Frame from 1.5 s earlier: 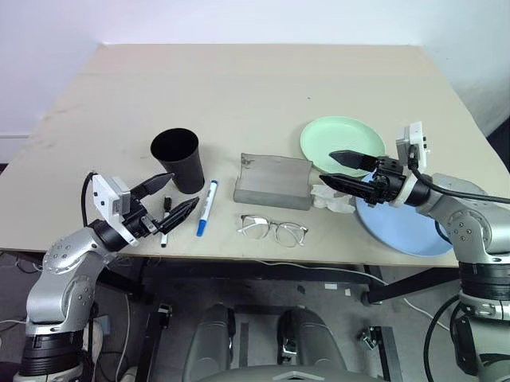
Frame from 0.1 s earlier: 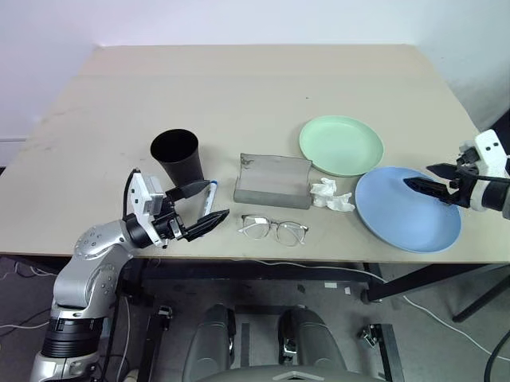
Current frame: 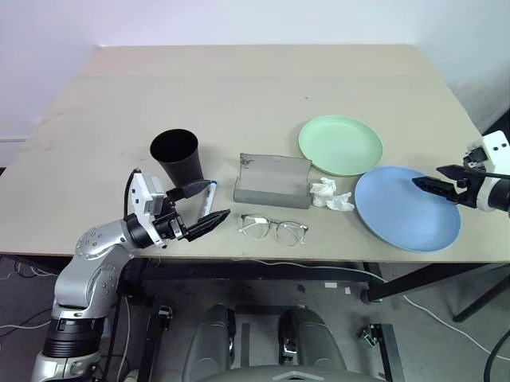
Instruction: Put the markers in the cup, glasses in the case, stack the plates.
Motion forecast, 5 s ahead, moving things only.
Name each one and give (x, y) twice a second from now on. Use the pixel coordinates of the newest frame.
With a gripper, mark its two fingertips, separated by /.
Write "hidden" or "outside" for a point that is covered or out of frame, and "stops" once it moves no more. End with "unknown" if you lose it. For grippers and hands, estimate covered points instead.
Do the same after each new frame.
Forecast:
blue plate: (407, 208) (406, 208) (405, 207) (410, 197) (417, 184) (410, 143) (353, 134) (335, 127) (335, 131) (333, 136) (332, 137)
right gripper: (436, 169)/(412, 180) (433, 179)/(420, 183) (430, 189)/(428, 187) (439, 174)/(436, 172) (449, 156)/(446, 154) (448, 116)/(445, 115) (389, 117)/(386, 116) (372, 118)/(370, 117) (372, 120)/(369, 120) (376, 109)/(354, 115) (339, 142)/(326, 165)

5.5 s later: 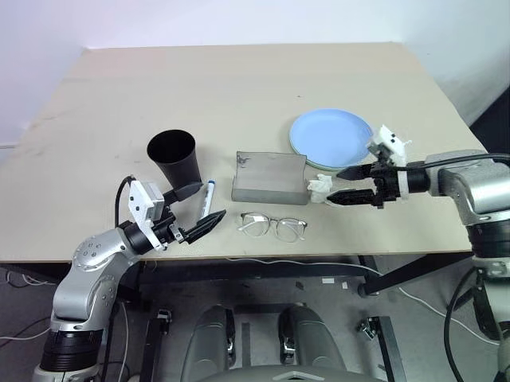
crumpled white tissue: (329, 194) (329, 194) (332, 164) (335, 134) stops
eyeglasses: (273, 228) (273, 228) (273, 228) (273, 228) (273, 228) (273, 228) (273, 228) (273, 228) (274, 227) (275, 220) (277, 201)
left gripper: (203, 183)/(226, 211) (204, 184)/(226, 211) (204, 182)/(226, 209) (203, 181)/(226, 207) (204, 181)/(227, 207) (205, 182)/(229, 209) (207, 189)/(230, 218) stops
right gripper: (336, 175)/(327, 198) (329, 189)/(326, 196) (332, 159)/(330, 164) (335, 130)/(333, 132) (326, 134)/(322, 149) (300, 167)/(299, 191) (282, 191)/(283, 212) (270, 210)/(271, 227) (272, 217)/(273, 225) (274, 212)/(275, 216) (278, 194)/(279, 198)

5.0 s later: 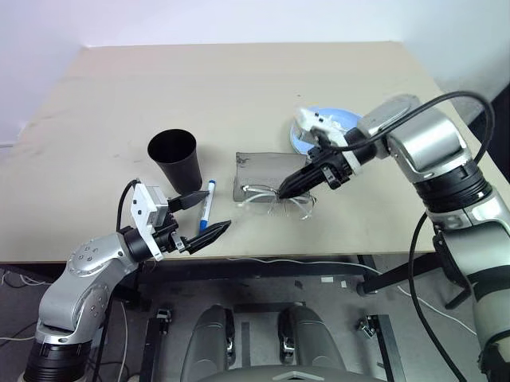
eyeglasses: (277, 201) (274, 192) (270, 183) (273, 187) (273, 189) stops
gray glasses case: (272, 179) (272, 179) (272, 179) (272, 179) (272, 179) (272, 179) (272, 180) (271, 181) (271, 181) (271, 186) (271, 191)
right gripper: (278, 194)/(279, 198) (274, 185)/(275, 188) (269, 175)/(270, 179) (269, 183)/(271, 186) (269, 185)/(271, 189) (269, 185)/(271, 188) (268, 179)/(270, 190) (266, 166)/(267, 182) (261, 142)/(261, 144) (263, 154)/(263, 156) (265, 168)/(266, 171)

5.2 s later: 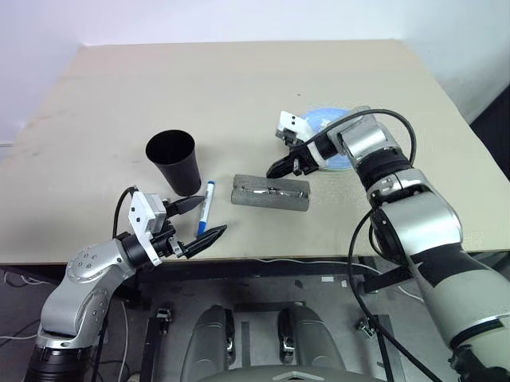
black-capped marker: hidden (164, 224) (164, 224) (164, 224) (164, 224) (163, 224) (159, 225) (140, 208) (98, 161) (84, 111) (114, 86)
left gripper: (205, 197)/(227, 225) (200, 198)/(222, 226) (175, 196)/(201, 216) (149, 200)/(180, 213) (141, 211)/(174, 219) (149, 215)/(174, 220) (153, 223)/(165, 225) (138, 208)/(145, 209) (96, 162)/(104, 164) (81, 112)/(90, 112) (114, 90)/(122, 91)
right gripper: (266, 174)/(267, 177) (266, 190)/(266, 193) (262, 190)/(263, 193) (259, 186)/(260, 189) (258, 181)/(258, 184) (260, 176)/(260, 179) (261, 175)/(261, 177) (260, 170)/(260, 173) (256, 160)/(256, 163) (255, 153)/(255, 156) (259, 149)/(259, 153)

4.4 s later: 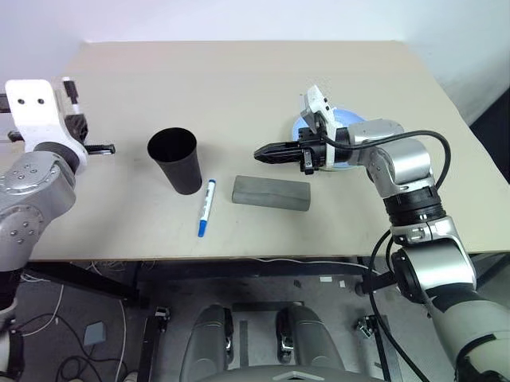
black-capped marker: (77, 116) (108, 91) (138, 76) (157, 94) hidden hidden hidden hidden hidden hidden hidden
left gripper: (75, 116)/(84, 116) (108, 94)/(116, 95) (138, 80)/(146, 83) (156, 96)/(163, 99) (156, 101)/(169, 107) (156, 105)/(175, 116) (155, 124)/(178, 139) (171, 178)/(195, 193) (184, 199)/(207, 211) (193, 195)/(216, 204) (199, 196)/(221, 203)
right gripper: (254, 154)/(254, 157) (258, 150)/(258, 153) (262, 147)/(262, 150) (265, 144)/(265, 147) (266, 144)/(266, 147) (268, 143)/(268, 147) (269, 144)/(269, 147) stops

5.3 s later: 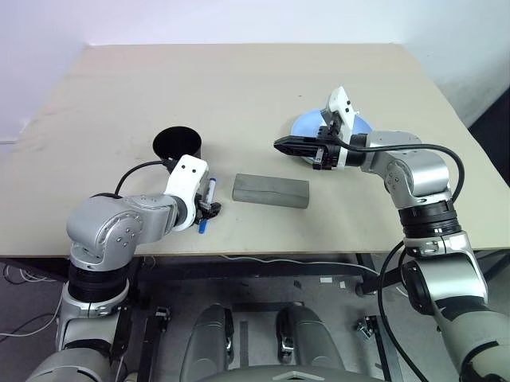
blue-capped marker: (207, 206) (205, 203) (203, 191) (201, 179) (197, 138) (155, 75) (138, 67) (154, 96) (171, 126) (184, 153) (184, 156)
left gripper: (199, 199)/(221, 206) (201, 198)/(211, 202) (200, 187)/(207, 190) (199, 175)/(207, 179) (194, 135)/(202, 140) (152, 74)/(161, 76) (134, 64)/(144, 65) (144, 84)/(159, 87) (155, 105)/(174, 110) (158, 123)/(186, 137) (166, 146)/(197, 171)
right gripper: (274, 142)/(274, 146) (274, 142)/(274, 145) (275, 141)/(275, 144) (274, 139)/(274, 142) (273, 135)/(273, 139) (270, 132)/(270, 135) (269, 129)/(269, 132) (271, 128)/(271, 131) (273, 127)/(273, 131) (276, 133)/(276, 136) (279, 140)/(279, 143)

